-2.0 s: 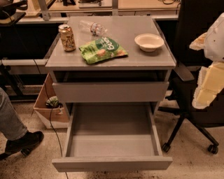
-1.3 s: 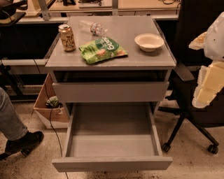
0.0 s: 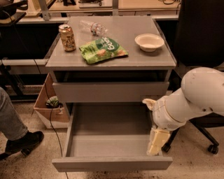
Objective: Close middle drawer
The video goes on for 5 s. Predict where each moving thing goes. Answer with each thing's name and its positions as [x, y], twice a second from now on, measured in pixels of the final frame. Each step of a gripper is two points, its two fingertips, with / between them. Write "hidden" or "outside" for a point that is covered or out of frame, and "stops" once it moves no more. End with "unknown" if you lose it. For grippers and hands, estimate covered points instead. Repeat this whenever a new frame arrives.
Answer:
grey drawer: [112, 137] [112, 137] [112, 137] [112, 137] [112, 137] [112, 137] [112, 137] [112, 137] [112, 137] [112, 136] [112, 131]
robot gripper: [143, 101]/[150, 154] [141, 102]/[147, 154] [136, 106]/[142, 155] [130, 111]/[137, 157] [125, 116]/[131, 159] [122, 120]/[127, 161] [119, 123]/[124, 163] [116, 126]/[121, 164] [115, 127]/[120, 165] [114, 133]/[119, 163] [114, 136]/[117, 154]

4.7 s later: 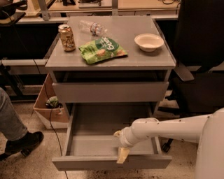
grey drawer: [112, 136] [112, 128] [112, 124] [112, 123] [112, 122] [112, 122] [112, 122] [112, 122] [112, 122] [112, 122] [112, 119]
robot gripper: [114, 135]/[119, 163] [114, 137]/[115, 149] [114, 136]/[113, 144] [111, 134]/[111, 141] [106, 116]/[110, 143] [108, 108]/[113, 143] [109, 109]/[114, 144] [110, 119]/[113, 144] [114, 134]/[113, 142] [115, 138]/[114, 142] [113, 136]/[113, 139]

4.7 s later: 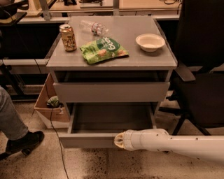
grey drawer: [112, 121] [112, 118] [112, 115] [112, 111] [111, 108] [112, 107] stops
robot gripper: [115, 139]/[115, 142] [112, 135]/[112, 137] [109, 130]/[109, 133] [103, 125]/[103, 127] [93, 116]/[93, 119] [91, 116]/[91, 118] [91, 119]/[91, 121] [91, 121]/[91, 123] [90, 120]/[90, 123] [89, 118]/[89, 120] [88, 114]/[88, 117]

